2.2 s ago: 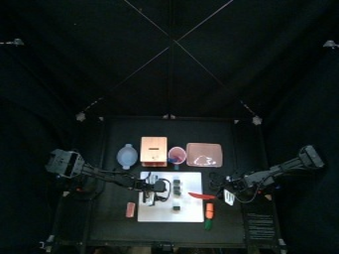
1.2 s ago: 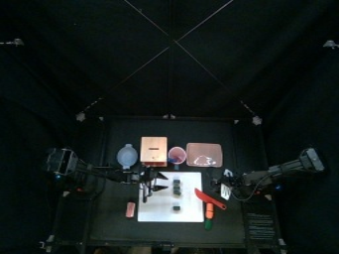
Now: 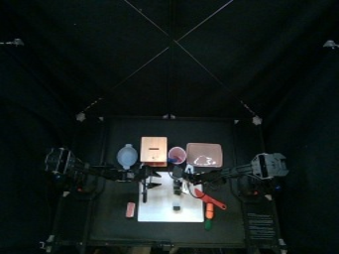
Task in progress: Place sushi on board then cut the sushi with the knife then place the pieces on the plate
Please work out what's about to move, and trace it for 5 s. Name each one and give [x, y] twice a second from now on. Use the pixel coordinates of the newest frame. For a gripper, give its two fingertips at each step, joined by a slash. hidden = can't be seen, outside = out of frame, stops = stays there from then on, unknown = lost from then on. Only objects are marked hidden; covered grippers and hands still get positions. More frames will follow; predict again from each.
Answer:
dark green sushi piece: [177, 182] [179, 179] [188, 168] [195, 158] [197, 154] stops
robot's right gripper: [178, 185]/[180, 176] [178, 185]/[180, 176] [181, 180]/[183, 174] [195, 160]/[199, 155] [197, 156]/[201, 151] [197, 155]/[203, 148] [187, 179]/[190, 170] [182, 190]/[184, 180] [181, 194]/[182, 184] [181, 193]/[182, 184] [184, 186]/[185, 180]

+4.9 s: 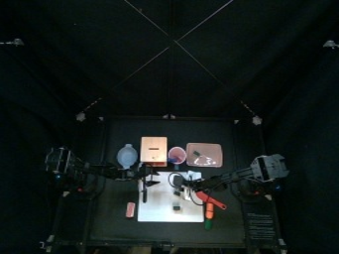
dark green sushi piece: [178, 187] [188, 175] [198, 162] [202, 157] stops
dark green sushi piece: [177, 194] [177, 194] [177, 194] [177, 194] [177, 194] [177, 194] [186, 183] [197, 169] [208, 155] [213, 157] [213, 157]
robot's right gripper: [182, 190]/[183, 184] [199, 168]/[202, 162] [205, 161]/[209, 156] [201, 162]/[207, 155] [188, 188]/[190, 178] [181, 199]/[182, 188] [178, 200]/[180, 190] [185, 188]/[187, 182] [207, 159]/[212, 155] [212, 160]/[218, 155] [203, 165]/[209, 157]

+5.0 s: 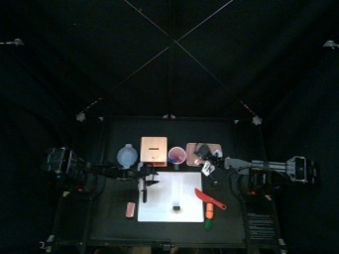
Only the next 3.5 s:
dark green sushi piece: [176, 208] [176, 208] [176, 208] [179, 200] [183, 192] [189, 179] [197, 165] [205, 150]
robot's left gripper: [157, 172]/[157, 183] [157, 172]/[157, 183] [157, 172]/[157, 183] [157, 172]/[157, 183] [157, 172]/[157, 183] [158, 171]/[158, 182] [158, 166]/[158, 177] [157, 165]/[158, 175]
robot's right gripper: [203, 165]/[209, 157] [189, 199]/[190, 188] [182, 213]/[183, 201] [178, 214]/[180, 203] [182, 203]/[183, 195] [199, 162]/[204, 156] [207, 150]/[213, 146] [208, 152]/[216, 146]

